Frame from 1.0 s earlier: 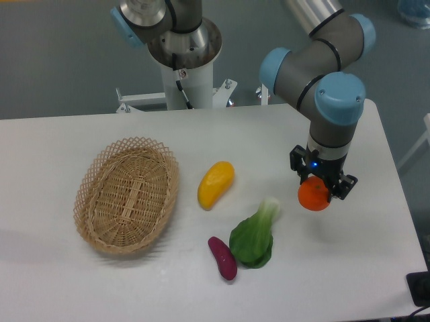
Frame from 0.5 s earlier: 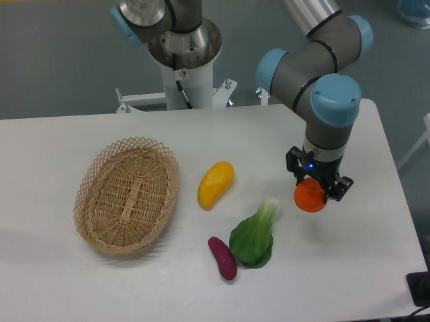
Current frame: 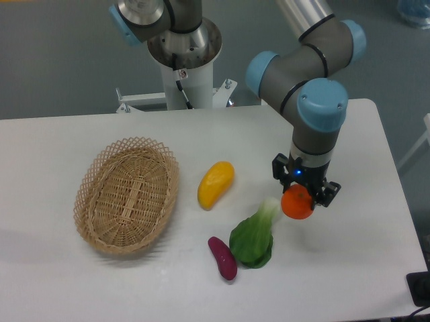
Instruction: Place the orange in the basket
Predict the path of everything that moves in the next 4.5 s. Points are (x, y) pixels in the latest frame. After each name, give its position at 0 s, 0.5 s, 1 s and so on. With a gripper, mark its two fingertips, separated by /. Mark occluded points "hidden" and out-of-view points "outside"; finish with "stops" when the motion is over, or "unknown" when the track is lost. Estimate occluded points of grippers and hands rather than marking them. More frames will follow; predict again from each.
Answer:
orange: (297, 203) (261, 214) (211, 213) (170, 215) (137, 218) (130, 222) (126, 222) stops
gripper: (313, 204)/(292, 192) (278, 215)/(257, 203) (225, 215)/(206, 203) (180, 217)/(163, 203) (144, 221)/(129, 206) (138, 224)/(120, 205) (159, 231)/(132, 213) (247, 230)/(211, 217) (305, 216)/(269, 199) (333, 204)/(297, 187)

